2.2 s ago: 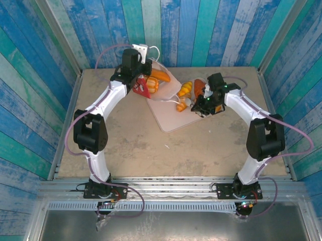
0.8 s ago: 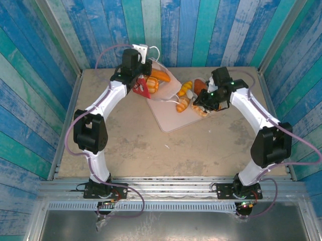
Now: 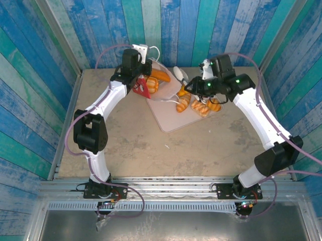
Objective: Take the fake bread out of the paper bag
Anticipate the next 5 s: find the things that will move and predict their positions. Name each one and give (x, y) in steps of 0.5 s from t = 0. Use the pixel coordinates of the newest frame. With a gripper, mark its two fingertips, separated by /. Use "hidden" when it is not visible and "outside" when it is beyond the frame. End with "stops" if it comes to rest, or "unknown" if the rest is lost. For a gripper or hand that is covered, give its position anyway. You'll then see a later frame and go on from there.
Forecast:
white-tipped tongs: (189, 86) (176, 89) (169, 92) (166, 92) (164, 93) (162, 92) (161, 91) (161, 90) (164, 85) (170, 84) (181, 86)
pumpkin-shaped bread: (151, 84) (151, 84) (151, 84) (151, 84) (151, 84) (151, 84) (151, 84) (151, 82) (153, 78) (158, 75) (168, 73)
robot's right gripper: (185, 89)/(191, 90) (172, 94)/(177, 95) (166, 95)/(172, 96) (163, 96)/(170, 97) (161, 96)/(167, 96) (159, 96)/(166, 97) (158, 95)/(165, 95) (159, 96)/(164, 96) (161, 89)/(166, 90) (167, 89)/(172, 90) (176, 89)/(181, 89)

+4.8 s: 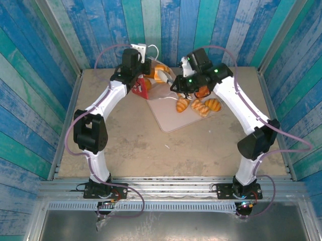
white-tipped tongs: (174, 85) (190, 89) (199, 101) (197, 112) (194, 114) (192, 113) (192, 114) (191, 114) (191, 114) (191, 113) (193, 111)
pumpkin-shaped bread: (162, 73) (178, 73) (189, 90) (191, 109) (189, 114) stops
robot's right gripper: (172, 89)/(176, 89) (187, 91)/(192, 91) (202, 105)/(208, 105) (194, 122)/(199, 120) (193, 122)/(198, 120) (191, 120)/(196, 118) (192, 121)/(197, 118) (190, 123)/(196, 119) (189, 122)/(196, 118) (189, 118)/(196, 115) (193, 119)/(198, 117)

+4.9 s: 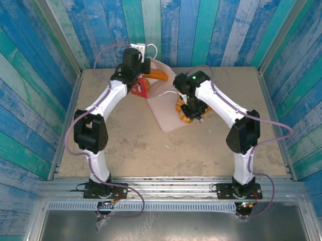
white-tipped tongs: (193, 112) (196, 108) (199, 104) (200, 93) (183, 84) (169, 89) (168, 89) (170, 86) (170, 84) (166, 87) (160, 90)
robot's left gripper: (146, 60)/(146, 60) (146, 60)/(146, 60) (146, 60)/(146, 60) (146, 61)/(146, 61) (148, 62)/(148, 62) (149, 64)/(149, 64) (151, 66)/(151, 66) stops
robot's right gripper: (192, 119)/(197, 117) (191, 120)/(196, 118) (193, 113)/(199, 112) (199, 101)/(205, 100) (181, 85)/(188, 85) (166, 95)/(172, 96) (166, 94)/(172, 96) (166, 88)/(172, 91) (166, 88)/(173, 90) (165, 84)/(172, 85) (163, 88)/(169, 88)

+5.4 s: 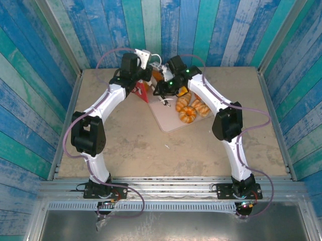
white-tipped tongs: (156, 92) (160, 91) (164, 89) (167, 89) (167, 91) (164, 92) (162, 85) (161, 79) (159, 72) (157, 64) (157, 55)
long orange loaf: (152, 74) (153, 75) (153, 76) (153, 77) (154, 78) stops
robot's left gripper: (151, 66)/(151, 66) (151, 66)/(151, 66) (151, 66)/(151, 66) (151, 68)/(151, 68) (149, 66)/(149, 66) (148, 64)/(148, 64) (146, 64)/(146, 64) (143, 61)/(143, 61) (142, 61)/(142, 61) (146, 64)/(146, 64) (146, 65)/(146, 65)
robot's right gripper: (154, 94)/(160, 95) (161, 90)/(167, 91) (164, 91)/(170, 92) (165, 92)/(171, 93) (165, 97)/(170, 97) (164, 97)/(169, 97) (162, 93)/(167, 91) (161, 87)/(166, 86) (156, 80)/(161, 78) (157, 75)/(162, 73) (155, 65)/(160, 62)

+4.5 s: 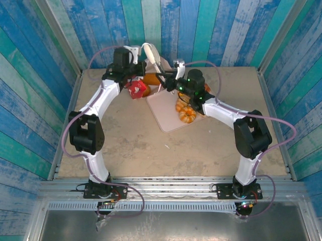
red paper bag: (148, 78) (148, 78) (149, 79) (149, 81) (149, 81) (148, 82) (148, 84) stops
white-tipped tongs: (157, 64) (157, 55) (154, 41) (156, 47) (165, 56) (167, 79) (164, 86) (163, 89) (161, 91) (157, 92) (153, 93)
robot's left gripper: (145, 64)/(145, 64) (146, 65)/(146, 65) (147, 67)/(147, 67) (148, 68)/(148, 68) (148, 68)/(148, 68) (148, 68)/(148, 68) (148, 71)/(148, 71) (148, 70)/(148, 70) (148, 71)/(148, 71) (148, 71)/(148, 71) (148, 74)/(148, 74)
robot's right gripper: (157, 75)/(162, 73) (155, 65)/(160, 63) (153, 52)/(158, 50) (153, 54)/(157, 53) (167, 59)/(172, 57) (166, 84)/(171, 84) (162, 89)/(167, 88) (161, 95)/(167, 95) (160, 91)/(166, 90) (157, 96)/(163, 96) (152, 97)/(159, 99)

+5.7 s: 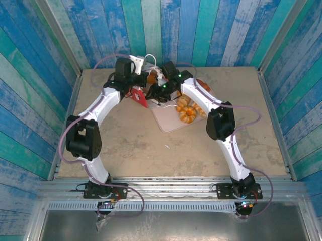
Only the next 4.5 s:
red paper bag: (146, 86) (146, 85) (147, 86) (150, 88) (150, 85) (150, 81) (150, 79) (150, 76) (149, 71) (143, 74)
white-tipped tongs: (147, 95) (147, 95) (149, 95) (157, 97) (159, 95) (161, 94) (164, 89) (166, 85) (164, 78) (157, 78)
long orange loaf: (149, 77) (149, 76) (150, 76) (154, 79) (155, 78) (157, 80) (159, 80) (160, 77) (157, 72) (147, 78)
round golden bun: (137, 87) (137, 87) (138, 87) (145, 91) (146, 89) (148, 85) (151, 79) (149, 73) (146, 64) (141, 68)
robot's left gripper: (149, 74)/(149, 74) (148, 74)/(148, 74) (148, 73)/(148, 73) (150, 72)/(150, 72) (149, 70)/(149, 70) (146, 66)/(146, 66) (145, 64)/(145, 64) (139, 60)/(139, 60) (131, 50)/(131, 50) (131, 54)/(131, 54)
robot's right gripper: (146, 99)/(153, 101) (146, 96)/(150, 99) (148, 97)/(151, 99) (156, 100)/(160, 101) (158, 98)/(161, 99) (160, 97)/(163, 97) (164, 94)/(167, 94) (164, 89)/(167, 88) (163, 82)/(167, 82) (157, 82)/(160, 82)

